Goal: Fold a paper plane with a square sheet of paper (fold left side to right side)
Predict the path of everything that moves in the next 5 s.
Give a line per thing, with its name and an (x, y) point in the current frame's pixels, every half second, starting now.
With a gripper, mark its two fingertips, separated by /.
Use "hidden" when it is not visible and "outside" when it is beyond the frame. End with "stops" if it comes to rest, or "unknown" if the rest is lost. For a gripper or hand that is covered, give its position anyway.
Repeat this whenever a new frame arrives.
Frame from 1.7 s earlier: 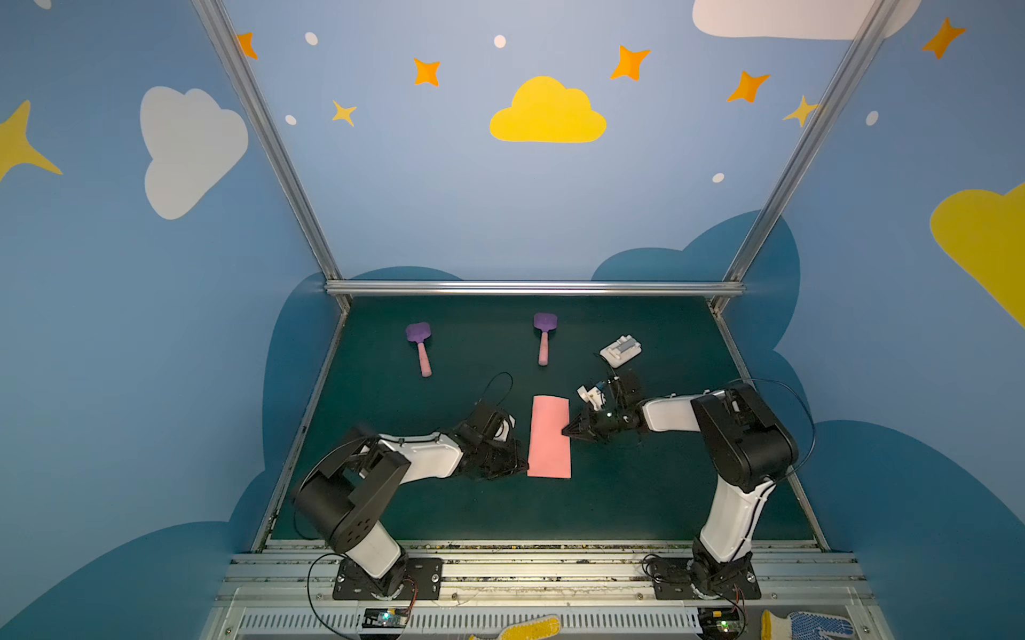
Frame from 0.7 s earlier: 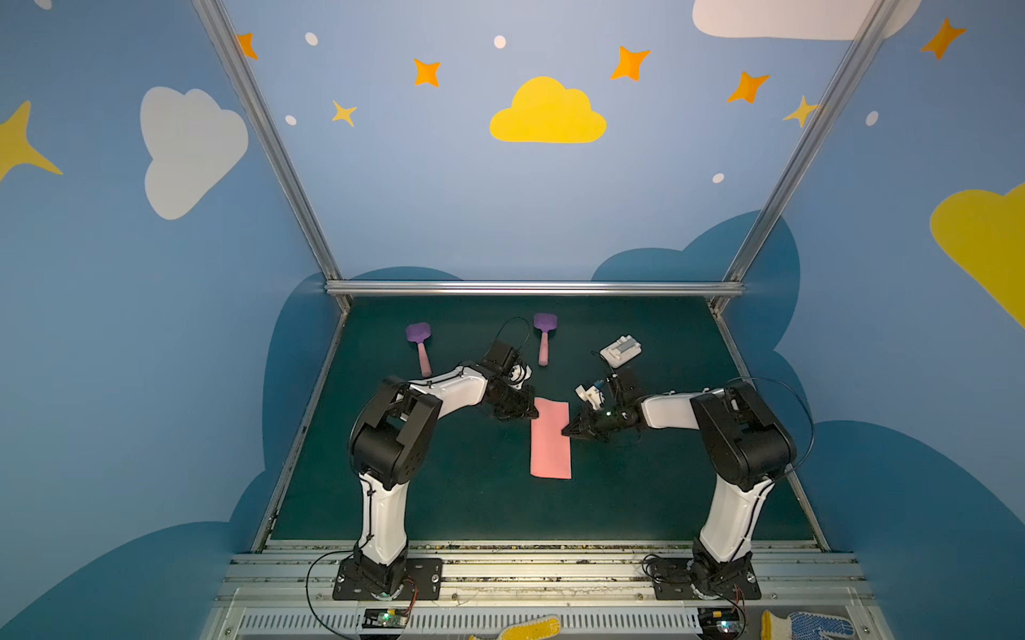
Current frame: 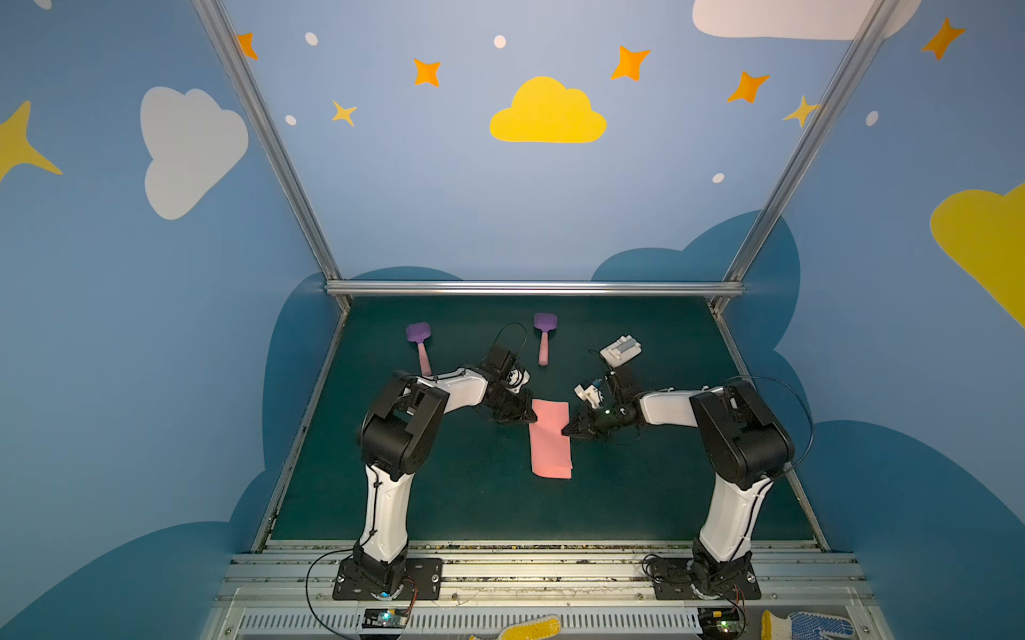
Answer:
robot's left gripper: (536, 418)/(536, 418) (536, 419)/(536, 419) (536, 419)/(536, 419) (536, 419)/(536, 419) (536, 419)/(536, 419) (536, 419)/(536, 419) (536, 419)/(536, 419) (536, 419)/(536, 419) (536, 419)/(536, 419) (536, 419)/(536, 419) (531, 392)/(531, 392)
robot's right gripper: (565, 433)/(565, 433) (555, 415)/(555, 415) (533, 433)/(533, 434) (528, 436)/(528, 436) (530, 440)/(530, 440) (530, 450)/(530, 451) (529, 464)/(529, 464) (535, 489)/(535, 489) (540, 474)/(540, 474) (533, 462)/(533, 462) (534, 463)/(534, 463)

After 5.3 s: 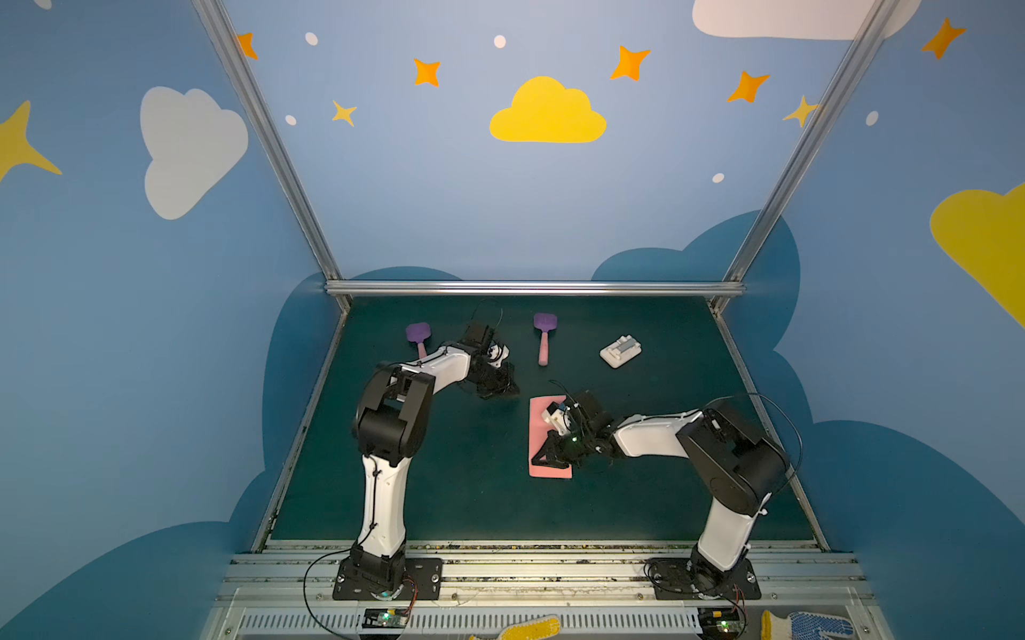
robot's left gripper: (519, 390)/(519, 390) (534, 438)/(534, 438) (534, 443)/(534, 443) (530, 428)/(530, 428) (533, 416)/(533, 416) (530, 398)/(530, 398) (513, 404)/(518, 402) (529, 439)/(544, 438) (539, 408)/(554, 408) stops
robot's right gripper: (534, 463)/(534, 463) (534, 463)/(534, 463) (534, 463)/(534, 463) (534, 463)/(534, 463) (534, 463)/(534, 463) (535, 464)/(535, 464) (548, 444)/(556, 446) (582, 474)/(595, 481) (577, 477)/(589, 485) (564, 470)/(577, 478) (561, 465)/(570, 471)

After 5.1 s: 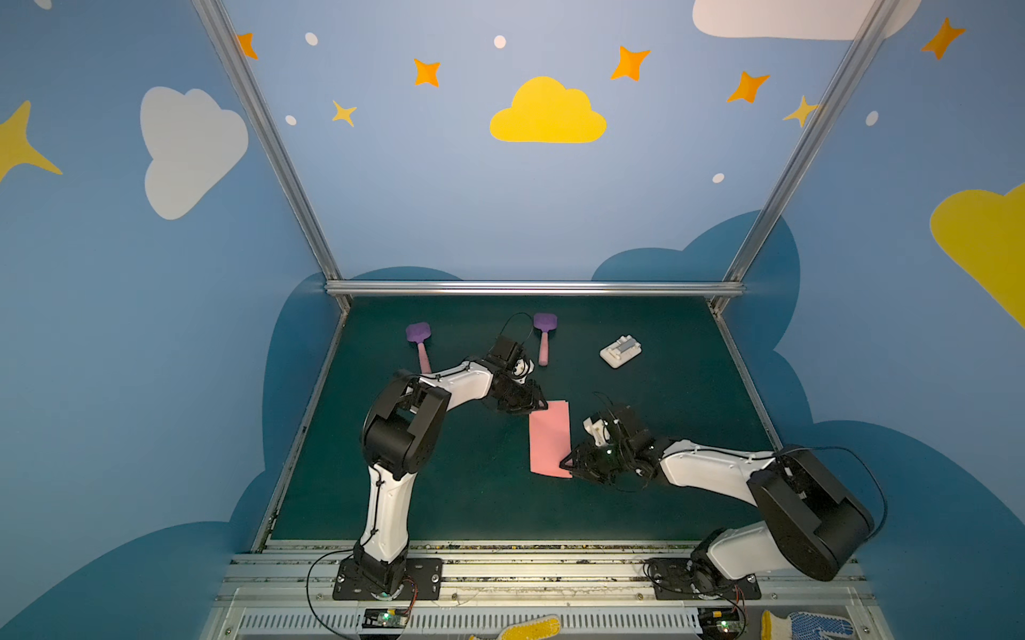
robot's left gripper: (533, 408)/(547, 407) (532, 408)/(547, 407) (532, 408)/(546, 407) (532, 408)/(546, 407) (533, 408)/(546, 407) (532, 408)/(546, 408) (530, 413)/(544, 412) (533, 431)/(548, 430) (535, 439)/(550, 439) stops
robot's right gripper: (561, 465)/(569, 470) (561, 464)/(570, 471) (560, 455)/(567, 461) (563, 459)/(570, 465) (566, 459)/(570, 463) (567, 460)/(571, 463) (571, 466)/(571, 466) (576, 480)/(576, 480) (568, 479)/(568, 479) (552, 465)/(552, 465) (543, 460)/(543, 460)

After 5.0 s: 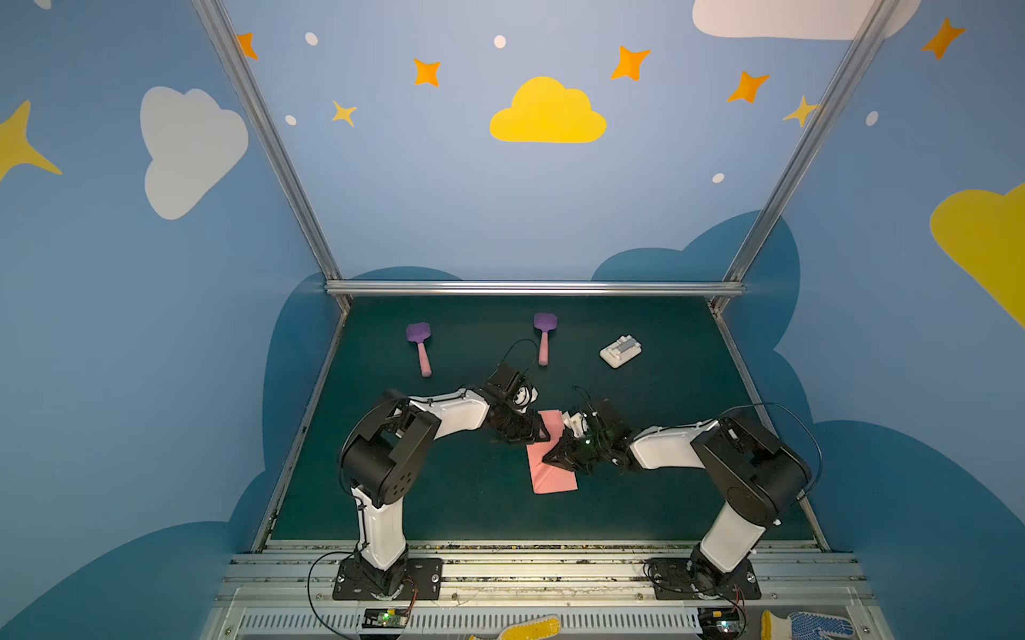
robot's left gripper: (536, 439)/(550, 439) (536, 439)/(549, 439) (534, 437)/(548, 437) (531, 424)/(544, 423) (528, 451)/(528, 451) (545, 477)/(545, 477) stops
robot's right gripper: (543, 460)/(543, 460) (538, 456)/(539, 456) (534, 453)/(540, 457) (536, 457)/(536, 457) (535, 456)/(535, 456) (534, 457)/(535, 457) (534, 457)/(534, 457) (533, 456)/(533, 456) (540, 436)/(540, 436) (551, 474)/(551, 474) (547, 474)/(547, 474)

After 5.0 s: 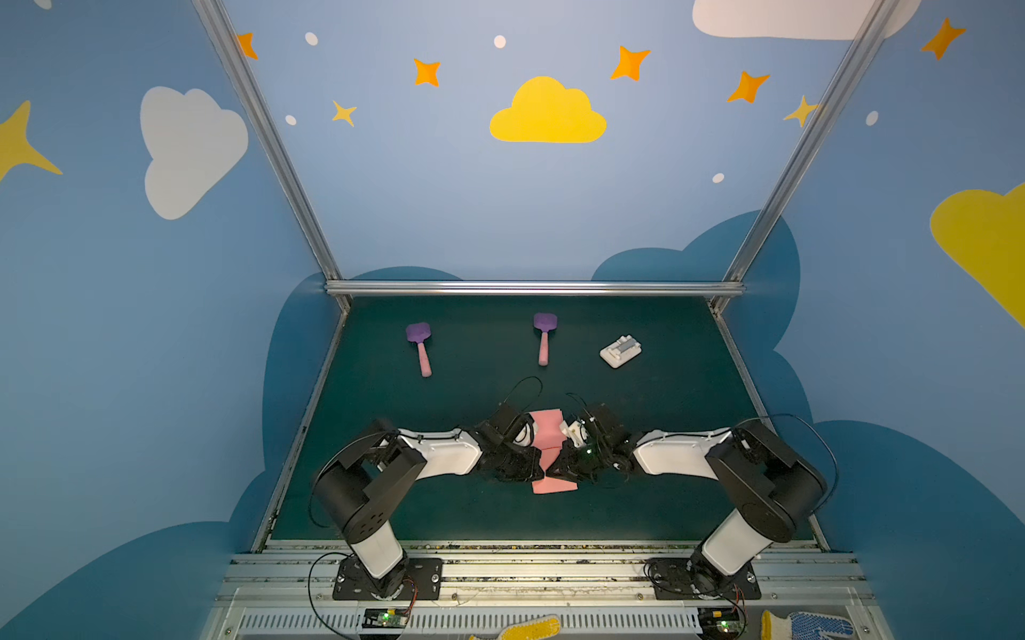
robot's left gripper: (544, 476)/(544, 476) (544, 476)/(544, 476) (544, 477)/(544, 477) (544, 477)/(544, 477) (544, 477)/(544, 477) (540, 483)/(540, 483) (531, 485)/(531, 485) (549, 469)/(550, 469) (545, 479)/(546, 479) (528, 501)/(528, 501) (514, 458)/(533, 454)
robot's right gripper: (547, 474)/(547, 474) (554, 464)/(554, 464) (564, 451)/(564, 451) (578, 440)/(578, 440) (555, 455)/(555, 455) (555, 457)/(555, 457) (555, 458)/(555, 458) (553, 457)/(553, 457) (552, 457)/(552, 457) (552, 456)/(552, 456) (552, 445)/(552, 445)

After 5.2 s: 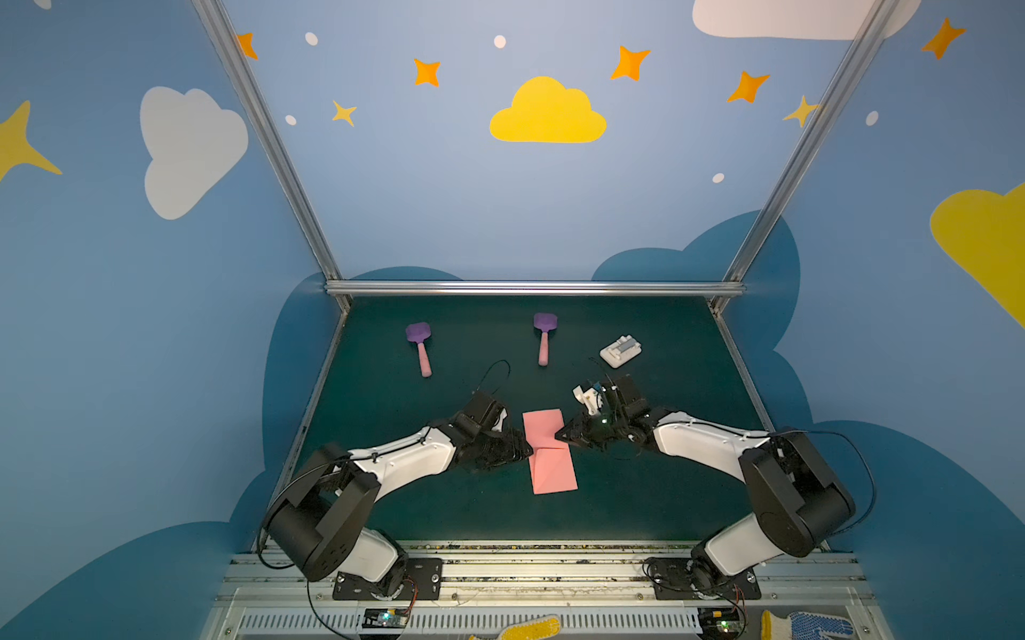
pink paper sheet: (549, 451) (549, 451) (549, 451) (549, 450) (544, 443) (530, 433) (489, 414) (512, 438) (512, 438) (520, 439) (530, 440)
robot's left gripper: (512, 457)/(533, 453) (521, 453)/(541, 450) (523, 457)/(544, 454) (536, 444)/(554, 441) (540, 446)/(546, 445) (528, 416)/(528, 416) (491, 403)/(494, 405) (559, 420)/(582, 432) (482, 430)/(511, 430) (483, 442)/(512, 440) (518, 467)/(547, 465)
robot's right gripper: (556, 436)/(556, 436) (564, 454)/(564, 454) (560, 455)/(560, 455) (559, 455)/(559, 455) (559, 455)/(559, 455) (574, 436)/(575, 436) (620, 454)/(621, 454) (632, 457)/(633, 458) (627, 460)/(634, 467) stops

